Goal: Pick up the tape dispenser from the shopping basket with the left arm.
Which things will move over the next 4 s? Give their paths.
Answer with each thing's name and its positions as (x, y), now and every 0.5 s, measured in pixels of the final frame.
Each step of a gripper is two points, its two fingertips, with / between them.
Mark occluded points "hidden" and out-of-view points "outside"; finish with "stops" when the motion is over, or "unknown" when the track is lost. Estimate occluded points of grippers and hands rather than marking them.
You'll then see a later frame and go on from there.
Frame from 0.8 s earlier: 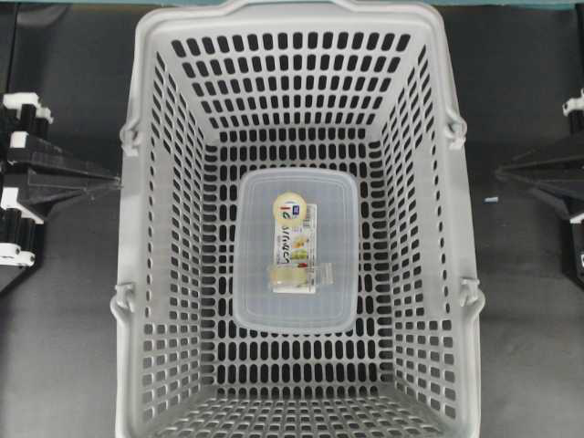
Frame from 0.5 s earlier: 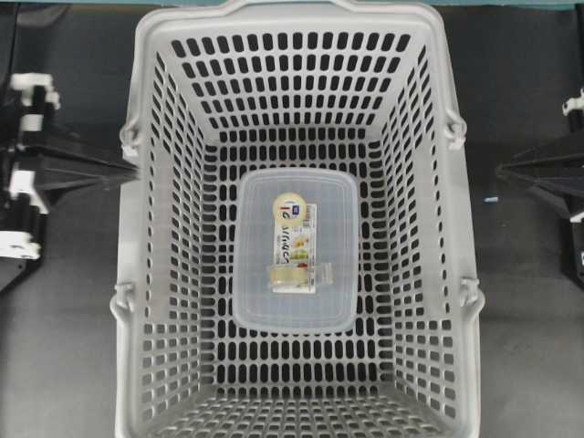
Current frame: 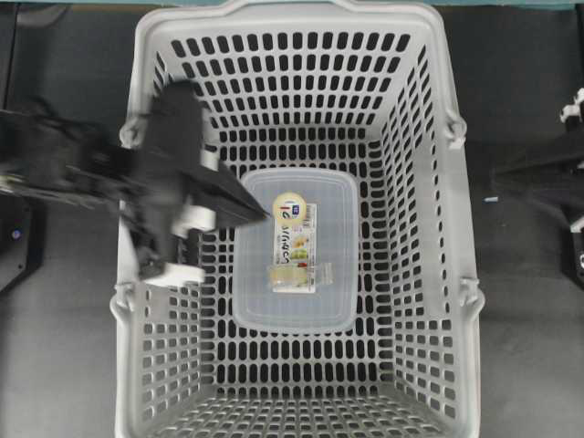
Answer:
clear tape dispenser with yellowish tape: (299, 276) (299, 276) (304, 271) (314, 244) (318, 218) (321, 224) (314, 229) (310, 238) (307, 243)
left gripper: (269, 218)/(269, 214) (286, 262)/(286, 243) (298, 283)/(299, 256) (302, 257)/(303, 229) (302, 231)/(304, 201) (304, 236)/(307, 207) (298, 241)/(301, 215) (295, 249)/(297, 224) (293, 254)/(296, 231)
right gripper: (491, 171)/(493, 180) (495, 156)/(499, 194) (499, 148)/(504, 203) (501, 148)/(506, 203) (502, 148)/(507, 203) (503, 148)/(508, 204) (507, 148)/(513, 205) (508, 150)/(516, 207) (507, 152)/(516, 210)

